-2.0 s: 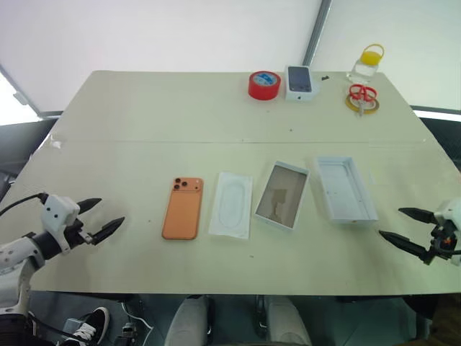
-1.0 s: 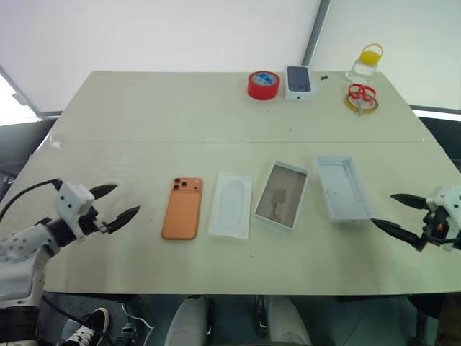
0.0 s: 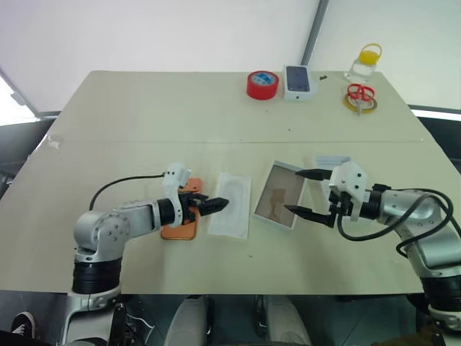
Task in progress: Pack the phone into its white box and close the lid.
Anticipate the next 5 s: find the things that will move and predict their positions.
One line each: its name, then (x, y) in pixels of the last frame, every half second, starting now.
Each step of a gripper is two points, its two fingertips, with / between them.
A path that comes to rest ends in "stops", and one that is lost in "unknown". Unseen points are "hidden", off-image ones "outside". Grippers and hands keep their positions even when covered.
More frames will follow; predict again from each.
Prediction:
white insert tray: (231, 205) (232, 205) (229, 199) (228, 181) (242, 177) (251, 181) (261, 184) (266, 188) (269, 190) (272, 193) (274, 196)
white box base with brown interior: (282, 196) (282, 196) (283, 197) (277, 196) (268, 196) (270, 196) (272, 197) stops
left gripper: (229, 201)/(218, 205) (236, 197)/(222, 203) (220, 193)/(216, 196) (217, 176)/(214, 178) (231, 173)/(227, 175) (240, 176)/(237, 178) (250, 179)/(247, 182) (244, 178)/(245, 183) (219, 168)/(228, 178) (193, 159)/(211, 173) (190, 154)/(209, 169)
right gripper: (295, 173)/(283, 205) (295, 173)/(283, 205) (285, 190)/(277, 220) (267, 215)/(263, 232) (268, 216)/(264, 222) (282, 204)/(277, 216) (296, 191)/(290, 209) (297, 190)/(291, 208) (286, 198)/(283, 209) (276, 207)/(275, 210) (276, 205)/(275, 208)

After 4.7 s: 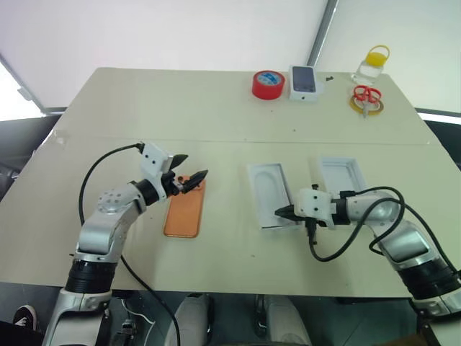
white insert tray: (272, 195) (275, 196) (277, 197) (281, 197) (281, 197) (276, 198) (270, 198) (263, 198) stops
white box base with brown interior: (274, 197) (275, 198) (277, 198) (281, 198) (281, 198) (276, 199) (270, 200) (263, 199) stops
white box lid with orange phone picture: (349, 191) (349, 191) (349, 191) (349, 191) (349, 191) (349, 191) (346, 190) (341, 189) stops
left gripper: (189, 155)/(209, 170) (190, 153)/(210, 168) (191, 151)/(211, 166) (191, 151)/(212, 165) (192, 152)/(212, 166) (190, 151)/(210, 165) (185, 160)/(200, 172) (175, 184)/(177, 192) (173, 199)/(163, 205) (186, 199)/(171, 207) (193, 201)/(183, 207)
right gripper: (275, 211)/(274, 213) (276, 202)/(276, 204) (277, 192)/(277, 194) (287, 186)/(286, 188) (299, 180)/(298, 182) (299, 200)/(299, 202) (277, 211)/(277, 213) (230, 207)/(230, 210) (200, 205)/(200, 207) stops

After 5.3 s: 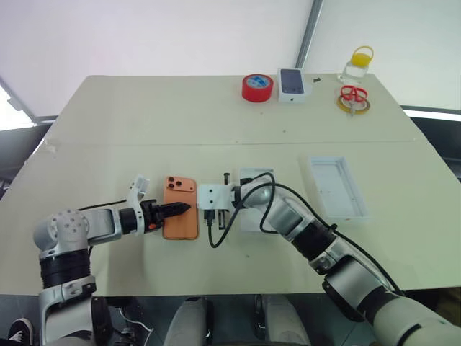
orange phone: (180, 208) (177, 200) (181, 181) (188, 179) (197, 169) (209, 159) (228, 161) (234, 169) (236, 173) stops
white insert tray: (259, 198) (257, 197) (259, 197) (261, 197) (253, 198) (239, 177) (239, 177) (235, 176) stops
white box base with brown interior: (259, 200) (257, 199) (259, 199) (261, 199) (253, 200) (239, 179) (239, 179) (236, 178) stops
left gripper: (191, 206)/(187, 208) (186, 201)/(182, 203) (192, 182)/(188, 185) (197, 181)/(193, 184) (207, 172)/(203, 175) (218, 161)/(215, 164) (236, 163)/(233, 166) (245, 166)/(236, 170) (249, 164)/(235, 169) (240, 162)/(228, 166) (203, 161)/(200, 164)
right gripper: (199, 202)/(199, 204) (195, 189)/(194, 192) (245, 206)/(248, 234) (254, 222)/(258, 244) (252, 228)/(253, 232) (234, 201)/(235, 208) (269, 166)/(263, 193) (272, 165)/(263, 191) (271, 163)/(262, 189) (267, 162)/(259, 188) (269, 169)/(267, 175)

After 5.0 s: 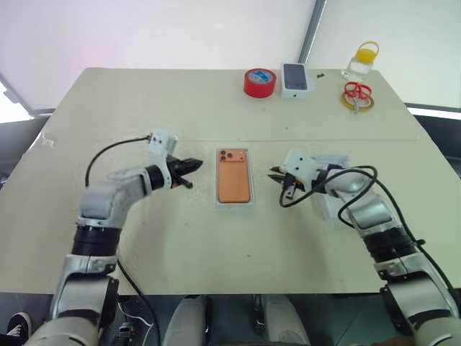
orange phone: (233, 176) (245, 178) (275, 186) (293, 195) (293, 195) (292, 195) (293, 195) (293, 195) (292, 195) stops
white insert tray: (234, 176) (246, 178) (276, 186) (293, 195) (294, 195) (292, 195) (294, 195) (294, 195) (293, 195) stops
white box base with brown interior: (235, 178) (246, 180) (276, 188) (293, 196) (294, 197) (293, 196) (295, 197) (295, 197) (294, 196) stops
white box lid with orange phone picture: (341, 188) (347, 190) (352, 192) (350, 192) (351, 191) (354, 188) (358, 189) (359, 190) (356, 188) (346, 175) (311, 162)
left gripper: (203, 161)/(200, 164) (224, 181)/(224, 183) (256, 191)/(257, 193) (271, 197)/(272, 199) (265, 196)/(266, 199) (226, 168)/(231, 177) (212, 156)/(224, 185) (220, 164)/(233, 195) (219, 173)/(233, 205) (218, 172)/(233, 203) (219, 165)/(231, 188)
right gripper: (269, 169)/(267, 175) (267, 178)/(267, 181) (295, 187)/(294, 190) (313, 199)/(313, 202) (315, 195)/(315, 198) (322, 181)/(318, 189) (331, 195)/(323, 191) (336, 195)/(326, 192) (334, 199)/(328, 198) (328, 183)/(325, 182) (298, 170)/(295, 168)

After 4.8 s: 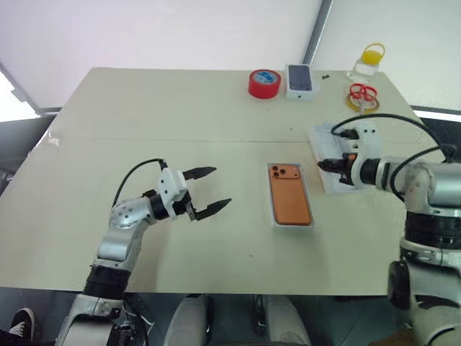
white box lid with orange phone picture: (336, 157) (273, 169) (249, 185) (258, 192) (272, 195) (279, 198) (288, 197) (296, 194) (298, 195) (298, 197) (295, 197)
left gripper: (217, 168)/(232, 199) (223, 161)/(229, 171) (234, 170)/(235, 172) (248, 178)/(249, 180) (258, 180)/(260, 182) (249, 190)/(250, 192) (258, 190)/(259, 192) (269, 184)/(271, 186) (273, 184)/(275, 186) (272, 164)/(273, 167) (285, 180)/(286, 182)
right gripper: (320, 165)/(317, 164) (265, 176)/(262, 174) (244, 186)/(241, 184) (255, 188)/(251, 185) (286, 187)/(281, 183) (305, 181)/(301, 178) (308, 180)/(306, 177) (315, 182)/(313, 179) (317, 180)/(315, 177) (319, 164)/(317, 162) (303, 197)/(300, 195)

